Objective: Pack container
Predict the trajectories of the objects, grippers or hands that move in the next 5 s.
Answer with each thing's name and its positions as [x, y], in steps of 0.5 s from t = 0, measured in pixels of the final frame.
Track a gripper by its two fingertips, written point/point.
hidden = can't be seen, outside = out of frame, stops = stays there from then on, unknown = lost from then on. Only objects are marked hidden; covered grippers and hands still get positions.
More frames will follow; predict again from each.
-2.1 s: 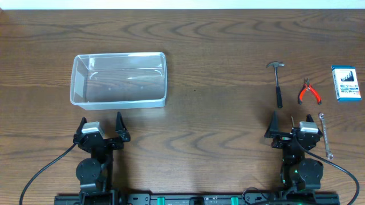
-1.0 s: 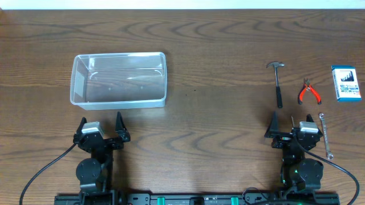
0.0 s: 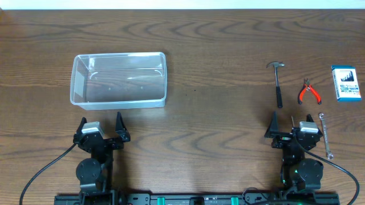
robot's right gripper: [276, 112]/[307, 115] [276, 112]/[307, 115] [275, 112]/[306, 115] [270, 109]/[303, 104] [261, 80]/[292, 75] [228, 47]/[257, 39] [195, 58]/[223, 47] [181, 45]/[210, 39] [161, 50]/[190, 44] [165, 55]/[193, 49] [155, 70]/[181, 62]

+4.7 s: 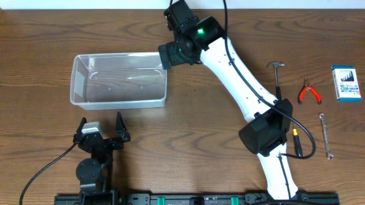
clear plastic container: [119, 81] [119, 81] [119, 81] [119, 81] [119, 81] [123, 80] [129, 80] [142, 77] [157, 75] [172, 74] [184, 80]
robot's right gripper: [164, 61]/[191, 55] [152, 78]/[177, 69] [156, 79]/[182, 72] [158, 82]/[183, 76] [159, 84]/[185, 78] [166, 79]/[189, 76] [175, 78]/[181, 77] [181, 76]/[181, 76] [198, 75]/[198, 75] [219, 76]/[219, 76] [230, 79]/[230, 79]

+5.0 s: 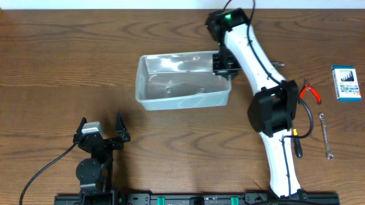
clear plastic container: [184, 80] [199, 72] [201, 79] [202, 86] [200, 89] [204, 90] [208, 91] [210, 94] stops
robot's right gripper: [230, 79]/[230, 79] [246, 71]/[247, 71] [243, 73]/[243, 73] [249, 80]/[249, 80] [245, 86]/[245, 86] [256, 86]/[256, 86] [254, 91]/[255, 91] [254, 94]/[256, 94] [252, 96]/[258, 96] [250, 80]/[259, 80] [255, 56]/[286, 57]

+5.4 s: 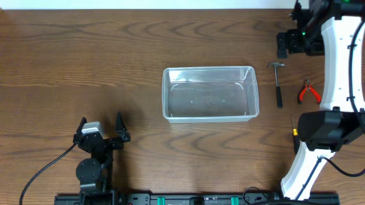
robot's right gripper: [279, 55]/[310, 53] [283, 46]/[313, 41] [278, 57]/[305, 57] [271, 66]/[296, 67] [267, 72]/[292, 73] [266, 73]/[290, 73] [266, 71]/[290, 72] [266, 72]/[289, 73] stops

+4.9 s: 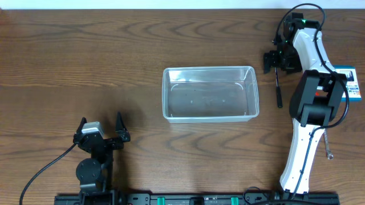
small black-handled hammer: [277, 84] [277, 84] [277, 84] [277, 84] [279, 81] [282, 65] [262, 56] [226, 76] [226, 93] [222, 97] [219, 104]
robot's right gripper: [266, 72]/[287, 73] [270, 73]/[283, 73] [273, 72]/[280, 73] [276, 73]/[277, 73] [276, 73]/[277, 73] [286, 50]/[287, 50] [249, 38]/[249, 37] [209, 67]/[209, 67] [210, 88]/[210, 88] [206, 95]/[206, 94] [203, 96]/[204, 93]

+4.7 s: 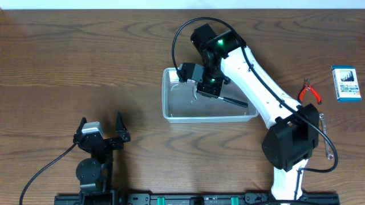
small black-handled hammer: [220, 97] [218, 108] stops
robot's right gripper: [204, 95]/[204, 93] [204, 99]/[204, 96] [200, 100]/[209, 80] [222, 75]/[246, 55] [278, 85]/[317, 74] [295, 105]/[333, 105] [303, 104]/[338, 107] [298, 103]/[328, 103] [290, 118]/[321, 117] [288, 118]/[318, 118] [285, 111]/[313, 111]

